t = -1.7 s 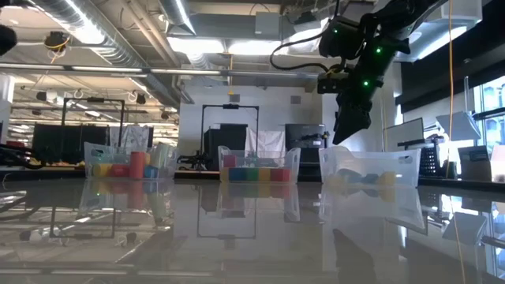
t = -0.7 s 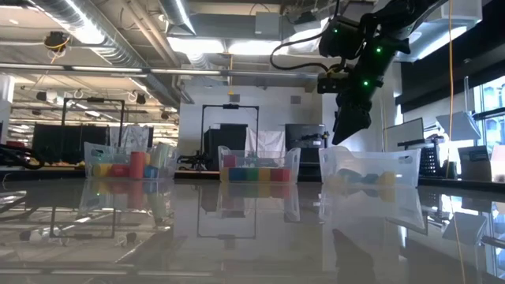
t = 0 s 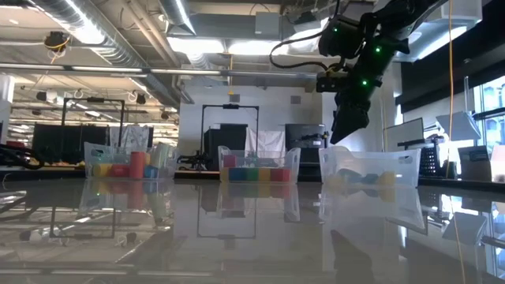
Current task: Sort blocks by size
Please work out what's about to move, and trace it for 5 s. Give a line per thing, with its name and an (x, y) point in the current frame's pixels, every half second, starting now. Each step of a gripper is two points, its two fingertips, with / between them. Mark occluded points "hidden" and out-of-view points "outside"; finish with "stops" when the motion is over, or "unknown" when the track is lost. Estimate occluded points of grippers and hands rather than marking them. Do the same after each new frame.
yellow triangular block: hidden hidden hidden (128, 35) (171, 18) (188, 12) (203, 9) (205, 10) (204, 9) hidden hidden
robot's left gripper: outside outside (78, 50)/(58, 55) (147, 28)/(138, 38) (185, 17)/(178, 29) outside/(204, 4) outside/(213, 1) outside/(214, 0) outside outside outside
robot's right gripper: (332, 144)/(333, 132) (313, 122)/(311, 111) (276, 62)/(276, 66) (220, 24)/(226, 47) outside/(200, 35) outside/(196, 19) outside/(197, 18) outside/(193, 11) outside/(193, 13) outside/(192, 9) outside/(190, 7)

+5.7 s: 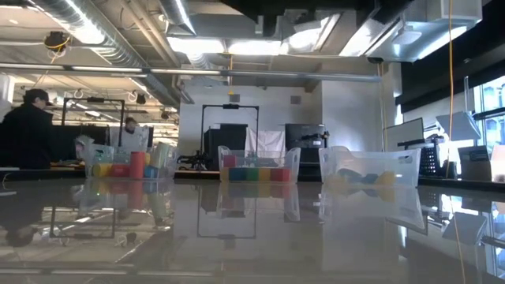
yellow triangular block: hidden hidden hidden hidden (365, 176) (355, 179) stops
robot's left gripper: outside outside (93, 59)/(76, 58) (92, 62)/(76, 61) (92, 62)/(77, 61) (65, 71)/(35, 65) outside outside outside outside outside
robot's right gripper: outside (257, 30)/(261, 34) (321, 90)/(324, 88) (352, 131)/(356, 127) (362, 149)/(367, 144) (358, 151)/(367, 143) (358, 151)/(367, 144) (356, 151)/(365, 144) (351, 149)/(361, 143) stops

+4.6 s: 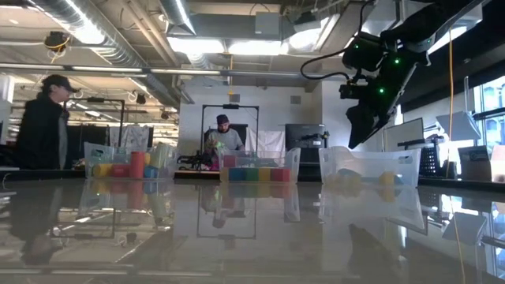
green block: hidden hidden hidden hidden hidden (83, 26) (144, 19) (163, 10) (163, 2) hidden hidden
robot's left gripper: outside outside outside outside outside (85, 34)/(79, 27) (146, 30)/(146, 23) (166, 22)/(167, 14) (175, 14)/(176, 6) stops
robot's right gripper: (351, 149)/(361, 143) (351, 149)/(360, 143) (349, 149)/(358, 145) (329, 137)/(335, 136) (290, 76)/(291, 76) (262, 25)/(264, 21) (208, 23)/outside (166, 26)/outside (160, 18)/outside (164, 18)/outside (165, 20)/(173, 5)

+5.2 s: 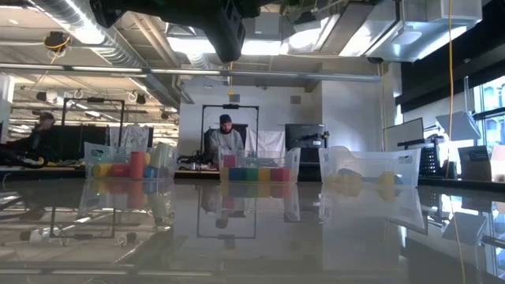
yellow triangular block: (353, 180) (353, 180) (353, 180) (353, 180) (353, 180) (353, 180) (353, 180) (351, 180) (348, 180) (345, 180) (342, 180)
green block: hidden hidden hidden (279, 32) (322, 84) (348, 127) (355, 145) (359, 165) (359, 176) (357, 176) (354, 176)
robot's left gripper: (175, 15)/(175, 1) outside (108, 42)/(101, 26) (103, 56)/(96, 42) (103, 56)/(96, 42) (106, 55)/(100, 42) (108, 55)/(102, 42) (108, 55)/(102, 42) (134, 51)/(129, 40) (152, 58)/(147, 52) (148, 56)/(147, 55)
robot's right gripper: (163, 17)/(170, 4) (163, 17)/(170, 3) (206, 12)/outside (278, 40)/(279, 31) (327, 90)/(327, 83) (350, 137)/(350, 132) (358, 155)/(357, 150) (357, 157)/(356, 150) (314, 140)/(312, 135) (284, 108)/(282, 106) (286, 41)/(286, 41)

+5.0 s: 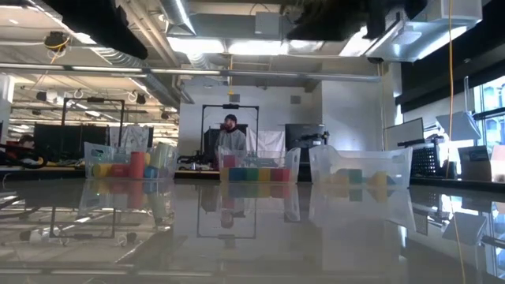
robot's left gripper: (148, 56)/(147, 55) (137, 51)/(136, 51) (121, 50)/(121, 50) (114, 51)/(114, 51) (114, 48)/(113, 48) (114, 48)/(113, 48) (113, 62)/(112, 61) (125, 69)/(125, 69) (133, 84)/(133, 84) (133, 74)/(133, 74) (137, 77)/(137, 77)
robot's right gripper: (286, 41)/(286, 41) (308, 28)/(308, 28) (335, 34)/(334, 34) (364, 41)/(364, 41) (391, 50)/(391, 51) (394, 76)/(393, 76) (394, 81)/(393, 81) stops

